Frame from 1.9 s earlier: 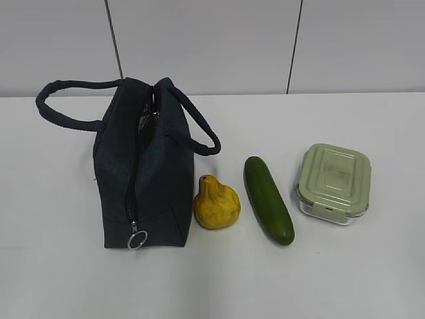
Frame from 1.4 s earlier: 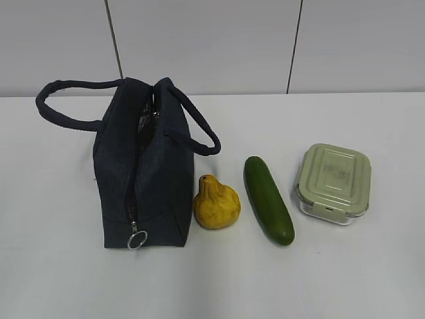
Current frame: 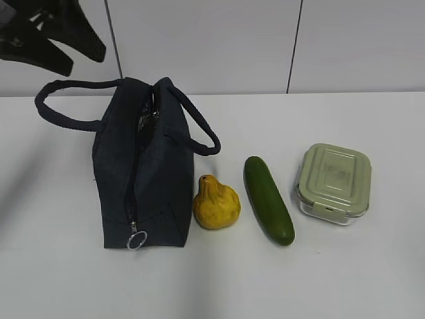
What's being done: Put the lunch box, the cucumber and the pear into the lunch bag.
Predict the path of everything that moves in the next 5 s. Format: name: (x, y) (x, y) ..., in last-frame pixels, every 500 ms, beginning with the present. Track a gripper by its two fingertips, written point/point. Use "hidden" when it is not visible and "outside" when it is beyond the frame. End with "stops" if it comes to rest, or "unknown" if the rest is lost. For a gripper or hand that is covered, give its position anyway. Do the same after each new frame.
green-lidded lunch box: (333, 183) (333, 183) (333, 183) (333, 183) (333, 183) (333, 183) (333, 183) (333, 183) (333, 183) (331, 183) (312, 169)
robot's left gripper: (77, 70)/(104, 58) (101, 126)/(126, 118) (116, 123)/(117, 123) (116, 124)/(116, 124) (115, 125)/(115, 125) stops
robot's right gripper: outside outside outside outside outside (384, 211)/(418, 220) (371, 178)/(396, 194) (368, 184)/(391, 200) (344, 177)/(366, 199) (334, 177)/(348, 200) (333, 173)/(341, 189)

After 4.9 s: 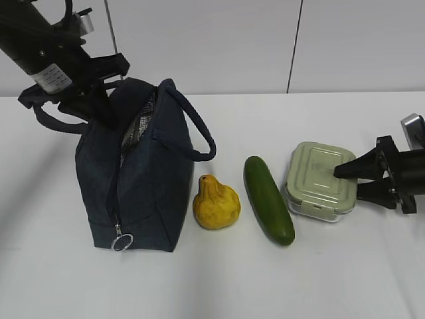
dark blue lunch bag: (135, 165) (144, 162) (153, 158) (152, 156) (141, 157) (144, 135) (151, 134) (157, 140) (162, 150) (155, 163) (145, 164)
green-lidded lunch box: (321, 181) (283, 131) (246, 81) (221, 73) (214, 118) (194, 107) hidden hidden hidden hidden hidden
green cucumber: (268, 201) (268, 201) (268, 201) (268, 201) (268, 201) (268, 201) (268, 201) (269, 201) (288, 195) (317, 190) (316, 196)
yellow pear: (216, 204) (217, 204) (218, 204) (218, 204) (216, 205) (217, 206) (218, 205) (218, 204) (233, 208) (258, 214) (259, 213)
robot's left gripper: (114, 126)/(115, 126) (128, 122)/(128, 122) (148, 108)/(148, 108) (149, 106)/(149, 106) (152, 103)/(153, 103) (175, 79)/(175, 79) (188, 81)/(188, 81) (188, 82)/(188, 82) (179, 85)/(179, 85) (134, 116)/(134, 116) (126, 119)/(126, 119)
robot's right gripper: (334, 176)/(342, 192) (336, 146)/(342, 163) (277, 48)/(282, 71) (230, 60)/(240, 82) (230, 108)/(242, 126) (201, 99)/(215, 117) (167, 103)/(182, 120) (165, 107)/(180, 124) (161, 107)/(185, 134) (209, 105)/(237, 114) (289, 146)/(310, 129)

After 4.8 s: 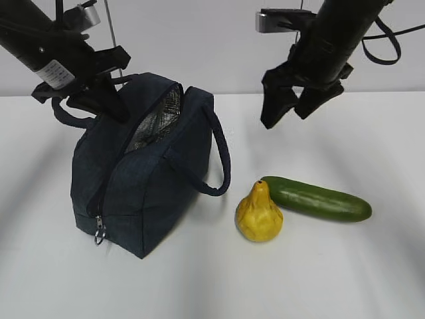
dark blue lunch bag: (144, 164) (145, 164) (148, 162) (152, 162) stops
green cucumber: (316, 199) (316, 193) (316, 192) (316, 193) (313, 194) (293, 133) (219, 89) (177, 95) (173, 134) (154, 161) (151, 163)
robot's left gripper: (126, 119)/(126, 119) (126, 118)/(126, 118) (132, 113)/(132, 113) (136, 109)/(136, 109) (136, 109)/(136, 109) (135, 109)/(135, 109) (131, 110)/(131, 110) stops
robot's right gripper: (268, 126)/(296, 116) (300, 172)/(313, 151) (319, 190)/(326, 166) (314, 205)/(321, 181) (307, 211)/(313, 195) (280, 143)/(295, 133) (197, 63)/(217, 78) (139, 97)/(162, 116) (156, 126)/(179, 140) (140, 120)/(175, 140) (214, 80)/(248, 82)

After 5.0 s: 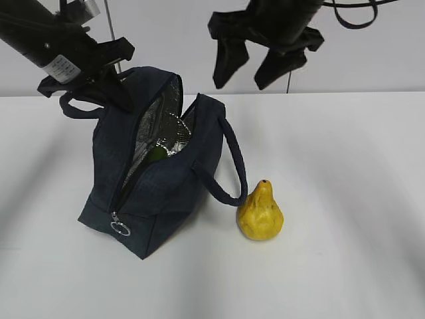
yellow pear: (260, 213) (260, 213) (260, 213) (260, 213) (260, 213) (240, 178) (217, 137) (194, 95) (168, 119) (163, 136) (166, 136)
robot's right gripper: (220, 85)/(254, 85) (271, 183)/(306, 175) (262, 191)/(296, 182) (251, 203)/(284, 193) (243, 198)/(274, 190) (250, 197)/(267, 193) (264, 174)/(279, 169) (203, 68)/(220, 70) (171, 104)/(187, 108) (161, 102)/(195, 111) (189, 96)/(223, 103)

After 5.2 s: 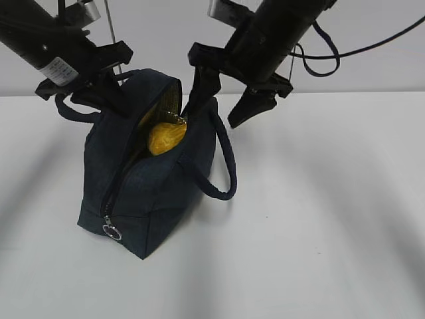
dark blue lunch bag: (147, 163) (146, 163) (172, 153) (226, 140) (244, 146) (244, 149) (249, 148) stops
green-lidded lunch box: hidden hidden (188, 157) (233, 143) (250, 146) hidden hidden hidden hidden hidden hidden
yellow pear: (166, 137) (165, 138) (187, 127) (231, 110) (244, 114) hidden hidden hidden hidden hidden hidden
robot's left gripper: (129, 113)/(129, 113) (129, 114)/(129, 114) (146, 107)/(146, 107) (222, 93)/(222, 93) (226, 109)/(226, 109) (202, 121)/(222, 110) (190, 114)/(211, 107) (185, 102)/(206, 98) (160, 130)/(181, 131) (153, 142)/(173, 144) (153, 143)/(173, 145)
robot's right gripper: (192, 115)/(227, 124) (176, 132)/(202, 143) (212, 134)/(212, 135) (261, 98)/(262, 98) (261, 109)/(262, 109) (238, 112)/(263, 109) (246, 82)/(275, 80) (281, 130)/(311, 123) (286, 215)/(308, 195) (265, 252)/(284, 231) (242, 251)/(256, 226)

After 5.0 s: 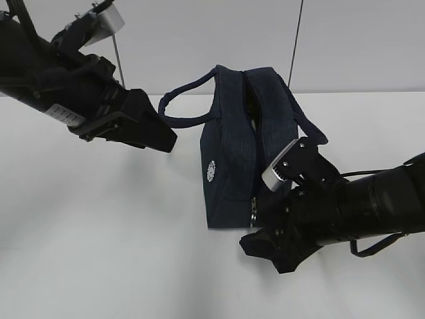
robot's right gripper: (242, 251)/(256, 226) (237, 255)/(249, 228) (237, 260)/(250, 233) (237, 241)/(250, 215) (241, 232)/(247, 221) (245, 231)/(249, 222) (247, 217)/(247, 217) (257, 224)/(257, 224) (259, 222)/(259, 222) (252, 154)/(252, 154) (255, 101)/(255, 101)

